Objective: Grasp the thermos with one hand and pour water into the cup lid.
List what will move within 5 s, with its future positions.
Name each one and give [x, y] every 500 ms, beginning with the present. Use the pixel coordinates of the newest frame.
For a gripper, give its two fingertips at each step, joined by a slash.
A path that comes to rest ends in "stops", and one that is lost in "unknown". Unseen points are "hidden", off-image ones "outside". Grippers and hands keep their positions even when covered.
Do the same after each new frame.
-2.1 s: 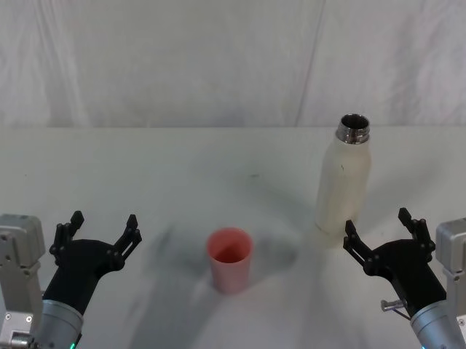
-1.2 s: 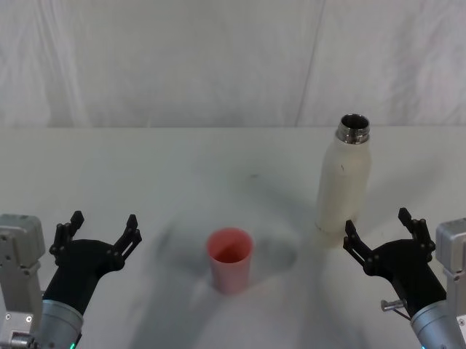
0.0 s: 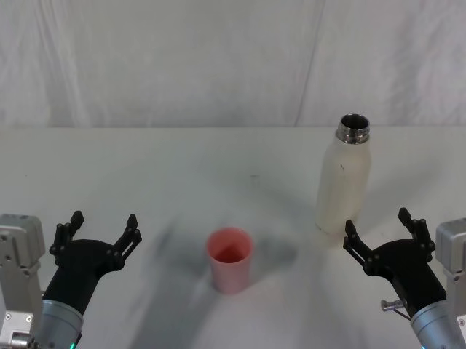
robot's right gripper: [349, 222]/[399, 212] [350, 221]/[400, 211] [351, 219]/[401, 208] [348, 219]/[397, 206] [347, 219]/[395, 206] [342, 220]/[389, 208] [330, 214]/[375, 200] [323, 213]/[366, 196] [326, 208]/[369, 193] [328, 199]/[370, 186] [326, 197]/[367, 186]

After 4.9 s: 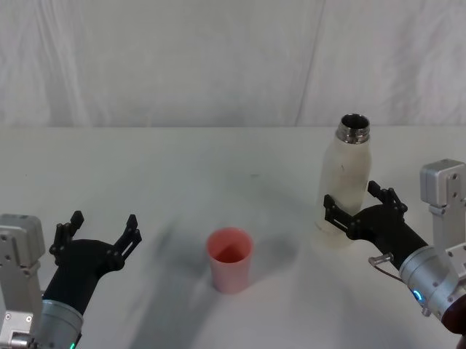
white thermos bottle: [343, 183] [343, 183] [339, 181] [337, 180] [337, 180] [337, 180] [337, 180] [337, 179] [338, 173] [344, 162] [339, 165]
robot's right gripper: [326, 197]/[368, 186] [323, 198]/[364, 188] [317, 198]/[358, 188] [312, 195]/[352, 185] [311, 192]/[351, 183] [312, 192]/[350, 183] [312, 192]/[350, 183] [312, 192]/[350, 183] [313, 185]/[352, 176] [322, 177]/[362, 161] [318, 183]/[356, 155]

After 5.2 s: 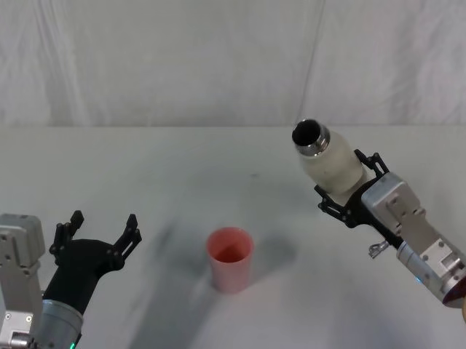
white thermos bottle: [336, 166] [331, 176] [325, 186] [326, 190] [326, 192] [317, 193] [309, 191] [302, 188] [298, 186] stops
robot's right gripper: [317, 186]/[354, 154] [317, 194]/[349, 158] [312, 206]/[341, 168] [318, 208]/[344, 170] [320, 207]/[344, 170] [311, 208]/[333, 170] [301, 207]/[321, 169] [295, 205]/[313, 167] [292, 201]/[310, 163] [296, 199]/[313, 161] [296, 197]/[312, 160]

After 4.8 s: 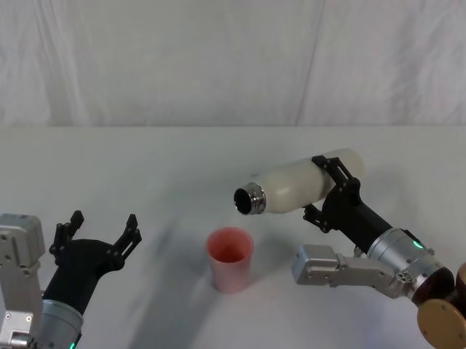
robot's right gripper: [297, 198]/[313, 160] [295, 199]/[310, 161] [294, 199]/[308, 162] [293, 196]/[306, 159] [295, 194]/[307, 157] [297, 193]/[308, 157] [299, 191]/[310, 155] [300, 190]/[311, 154] stops

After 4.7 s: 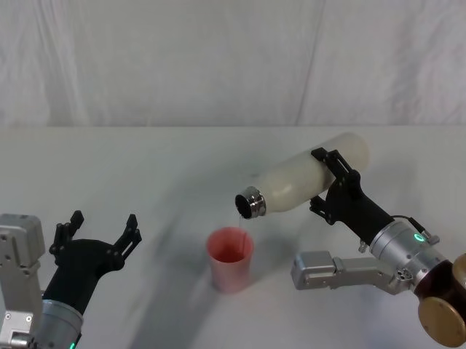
robot's right gripper: [302, 189]/[313, 153] [303, 189]/[315, 153] [303, 189]/[314, 153] [303, 188]/[314, 152] [303, 188]/[315, 152] [304, 189]/[315, 153] [303, 190]/[314, 154] [303, 191]/[314, 155] [298, 198]/[310, 161] stops

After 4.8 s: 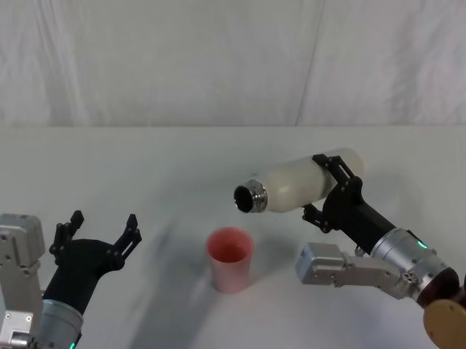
white thermos bottle: [301, 182] [323, 176] [345, 171] [363, 164] [370, 160] [370, 159] [379, 156] [379, 166] [379, 179] [377, 184] [371, 182]
robot's right gripper: [296, 197]/[314, 158] [299, 190]/[328, 152] [322, 190]/[360, 157] [341, 185]/[383, 159] [343, 179]/[386, 162] [342, 176]/[383, 163] [350, 172]/[393, 161] [349, 183]/[392, 173] [351, 196]/[392, 186] [351, 198]/[392, 188] [344, 194]/[385, 185]

